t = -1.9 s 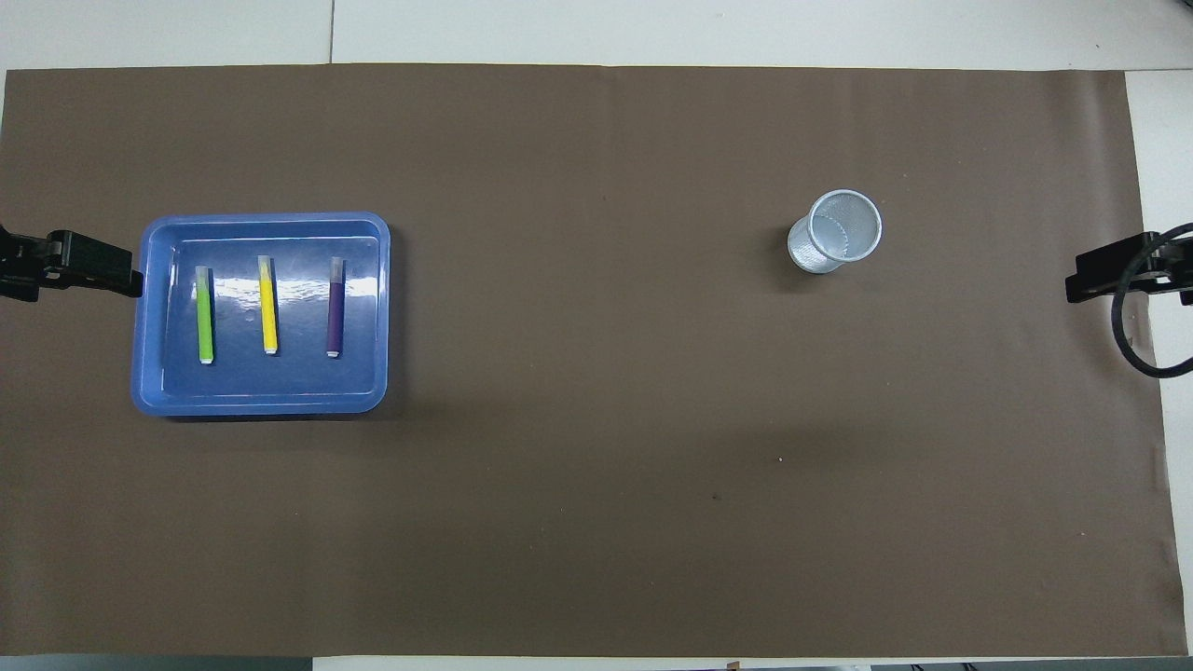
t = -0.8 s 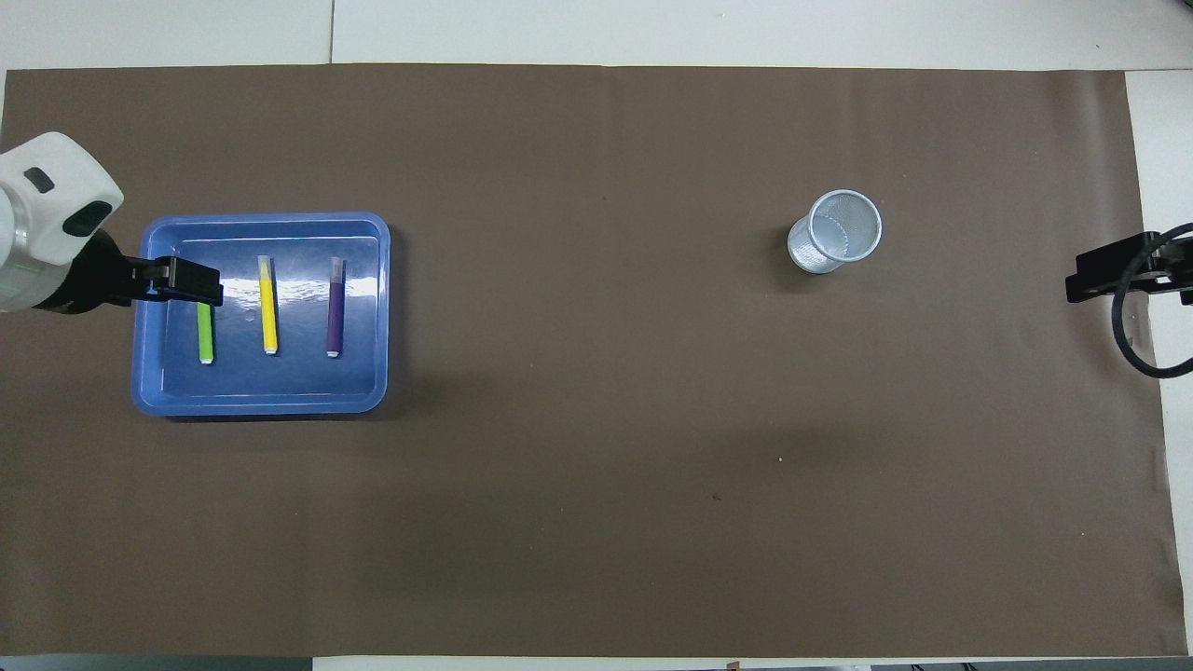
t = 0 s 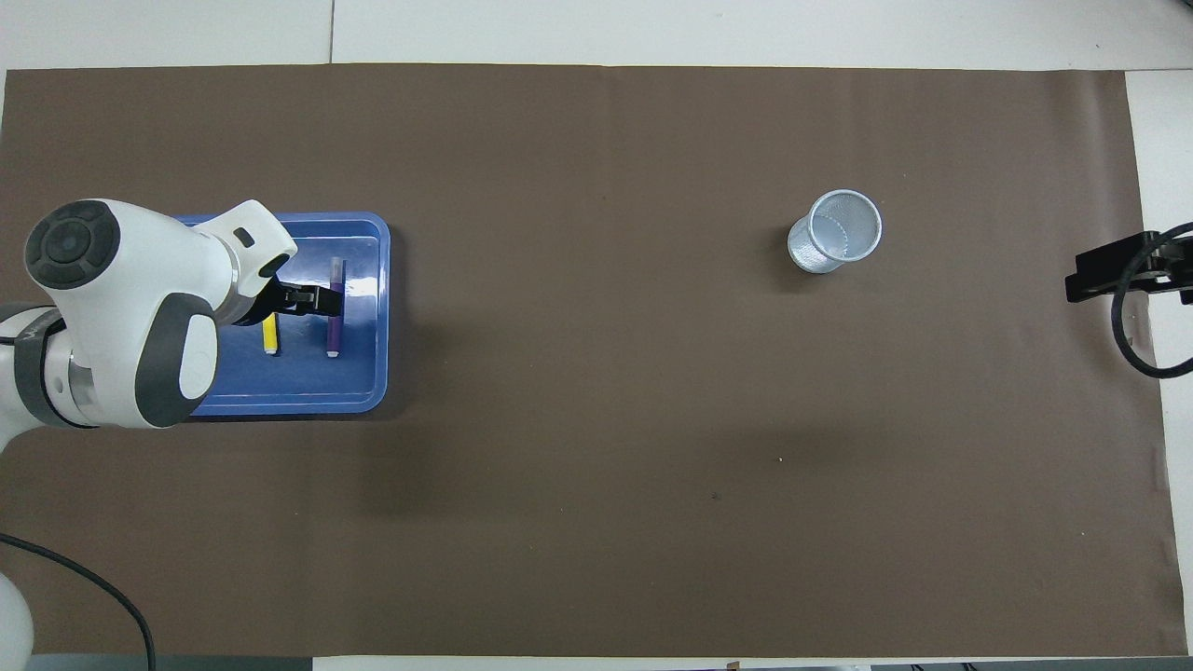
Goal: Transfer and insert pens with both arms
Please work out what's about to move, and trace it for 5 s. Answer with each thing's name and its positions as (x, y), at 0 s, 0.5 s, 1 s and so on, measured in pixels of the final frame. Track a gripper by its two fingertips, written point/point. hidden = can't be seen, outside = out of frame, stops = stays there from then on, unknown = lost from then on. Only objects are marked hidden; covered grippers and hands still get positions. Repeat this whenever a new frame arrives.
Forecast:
purple pen: (335, 308) (335, 307) (325, 299) (315, 290) (307, 282) (337, 274) (477, 260) (578, 268) (625, 275) (646, 286) (649, 287)
robot's left gripper: (330, 305)/(264, 302) (363, 305)/(305, 300) (341, 298)/(326, 297) (325, 283)/(309, 282) (313, 271)/(297, 276) (369, 249)/(357, 263) (461, 243)/(455, 262) (557, 254)/(555, 274) (603, 258)/(602, 280) (622, 270)/(620, 291) (625, 272)/(623, 294)
robot's right gripper: (1183, 292)/(1075, 290) (1183, 290)/(1075, 288) (1181, 289)/(1073, 287) (1169, 289)/(1063, 288) (1136, 288)/(1031, 291) (1058, 293)/(961, 301) (907, 305)/(841, 295) (774, 328)/(722, 296) (724, 321)/(677, 283) (704, 312)/(666, 276) (687, 309)/(661, 286)

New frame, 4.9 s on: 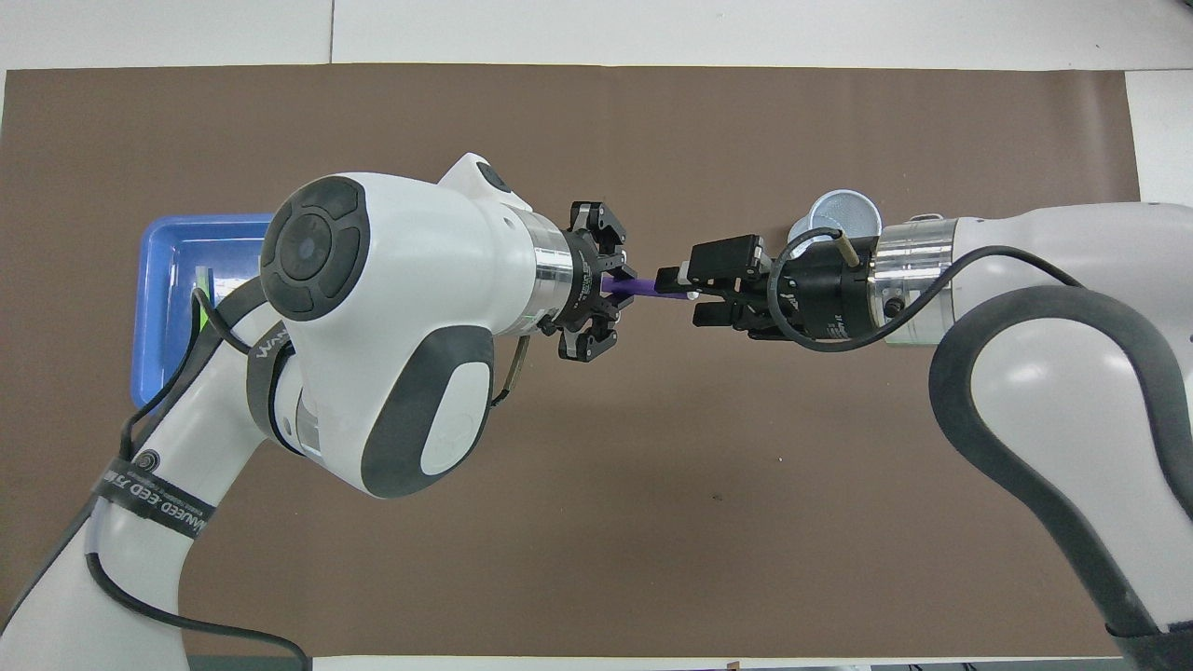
purple pen: (649, 287) (650, 288) (650, 289) (648, 288) (647, 287) (675, 278) (773, 241) (838, 207) (855, 210) (852, 224) (846, 242)
robot's left gripper: (625, 272)/(623, 294) (625, 272)/(623, 294) (626, 273)/(624, 294) (624, 271)/(622, 293) (624, 271)/(622, 293) (628, 243)/(613, 324) (583, 249)/(539, 320) (451, 283)/(387, 311) (330, 286)/(261, 297) (285, 293)/(217, 295) (300, 294)/(242, 295)
robot's right gripper: (687, 310)/(661, 286) (689, 303)/(664, 280) (687, 299)/(667, 280) (682, 287)/(674, 279) (682, 287)/(674, 279) (695, 284)/(686, 277) (847, 212)/(833, 213) (901, 178)/(886, 184) (880, 190)/(866, 197) (887, 212)/(875, 218) (902, 214)/(858, 235)

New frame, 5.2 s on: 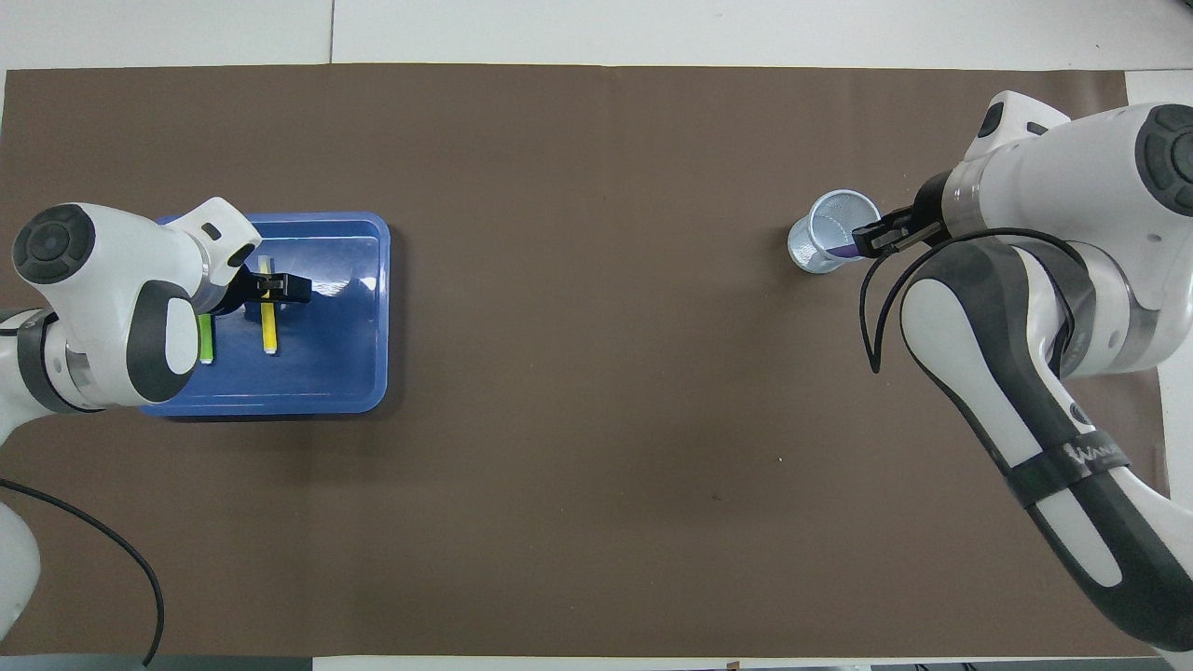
yellow pen: (268, 306) (267, 306) (288, 315) (390, 310) (498, 299) (565, 291) (594, 292) (623, 292) (632, 293) (631, 290) (635, 283)
robot's left gripper: (289, 292)/(246, 293) (273, 291)/(262, 292) (291, 295)/(279, 298) (389, 297)/(380, 306) (491, 274)/(485, 287) (570, 274)/(567, 288) (611, 280)/(608, 294) (614, 279)/(611, 293) (612, 277)/(609, 292) (611, 274)/(608, 288) (612, 265)/(598, 306)
robot's right gripper: (923, 196)/(860, 227) (948, 203)/(871, 232) (895, 240)/(823, 244) (780, 296)/(723, 267) (715, 339)/(664, 309) (700, 327)/(658, 298) (671, 319)/(639, 295) (664, 311)/(640, 293) (662, 307)/(643, 294) (658, 303)/(650, 296) (661, 296)/(653, 289)

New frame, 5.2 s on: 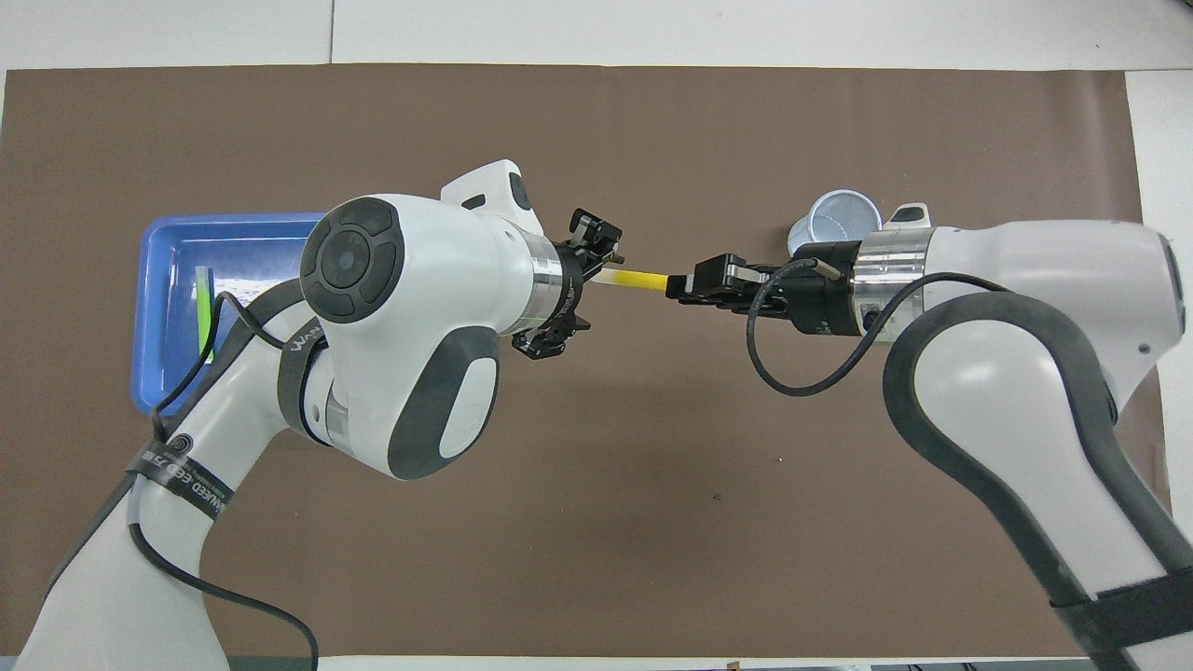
yellow pen: (638, 280) (726, 260) (858, 205) (863, 216) (857, 226) (849, 231) (844, 229) (844, 230) (843, 241) stops
green pen: (205, 315) (205, 315) hidden (205, 315) (205, 315) (208, 315) (234, 318) (279, 302) (371, 277) (445, 267) (531, 261)
robot's left gripper: (610, 257)/(583, 314) (528, 258)/(472, 302) (364, 270)/(300, 285) (242, 294)/(174, 293) (239, 299)/(174, 298) (220, 301)/(190, 303) (235, 303)/(224, 306) (271, 280)/(260, 287) (358, 257)/(351, 268) (442, 250)/(438, 263) (519, 248)/(518, 263)
robot's right gripper: (679, 292)/(669, 288) (868, 210)/(852, 216) (901, 195)/(887, 203) (900, 209)/(886, 216) (893, 219)/(880, 226) (881, 222)/(869, 229) (875, 222)/(863, 229) (876, 224)/(857, 235) (892, 215)/(849, 239) (882, 198)/(838, 220) (724, 212)/(684, 199)

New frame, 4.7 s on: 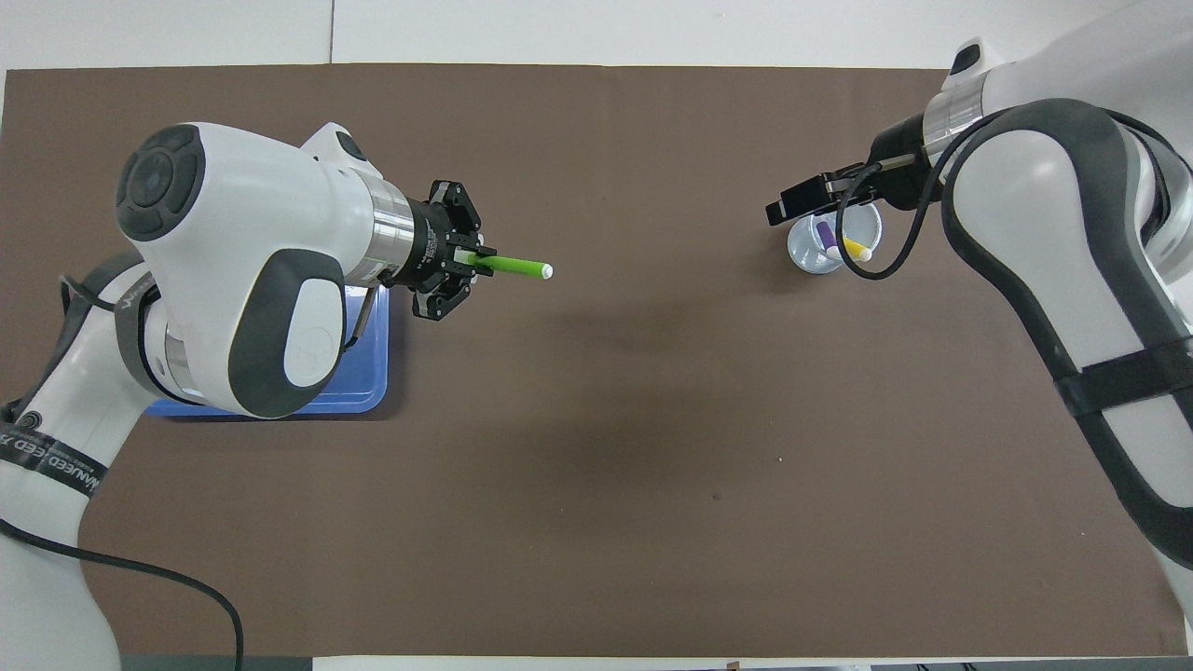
green pen: (505, 265) (555, 257) (584, 244) (590, 240) (592, 239) (595, 240) (595, 240) (596, 239) (626, 236) (745, 221) (861, 199)
robot's left gripper: (483, 252)/(480, 266) (554, 246)/(554, 261) (564, 236)/(565, 251) (565, 228)/(566, 244) (567, 230)/(568, 245) (571, 233)/(573, 248) (570, 233)/(571, 248) (570, 232)/(571, 247) (569, 223)/(570, 258) (519, 210)/(495, 284) (398, 234)/(345, 280)
robot's right gripper: (811, 207)/(771, 215) (655, 219)/(616, 193) (654, 240)/(620, 214) (648, 249)/(618, 227) (644, 245)/(619, 227) (634, 243)/(612, 228) (631, 245)/(613, 233) (629, 241)/(619, 234) (646, 231)/(637, 223) (796, 210)/(783, 207) (923, 180)/(910, 185)

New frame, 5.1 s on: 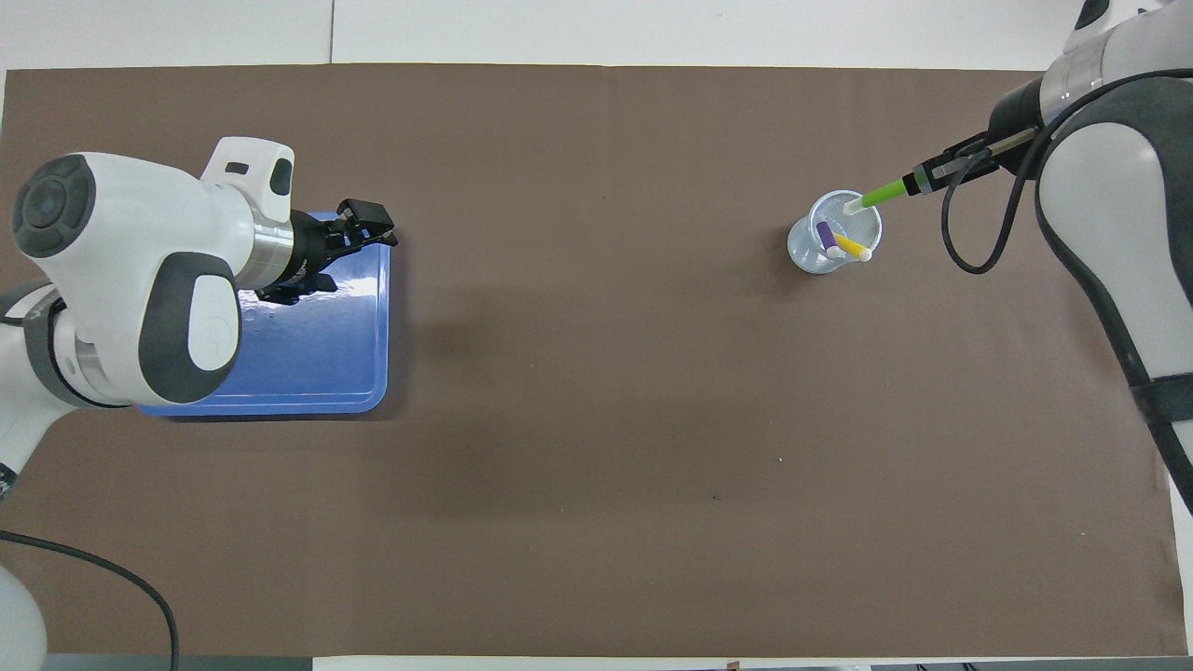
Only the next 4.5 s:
green pen: (882, 196) (861, 192) (849, 215) (829, 239) stops
robot's left gripper: (376, 240)/(320, 280) (243, 273)/(176, 291) (160, 294)/(76, 303) (91, 293)/outside (99, 301)/outside stops
robot's right gripper: (920, 180)/(906, 186) (889, 186)/(876, 192) (885, 207)/(872, 213) (918, 196)/(864, 219) (1021, 188)/(945, 223) (1118, 243)/(1022, 274) (1156, 296)/(1058, 318) outside/(1109, 318) outside/(1112, 326) outside/(1108, 329)

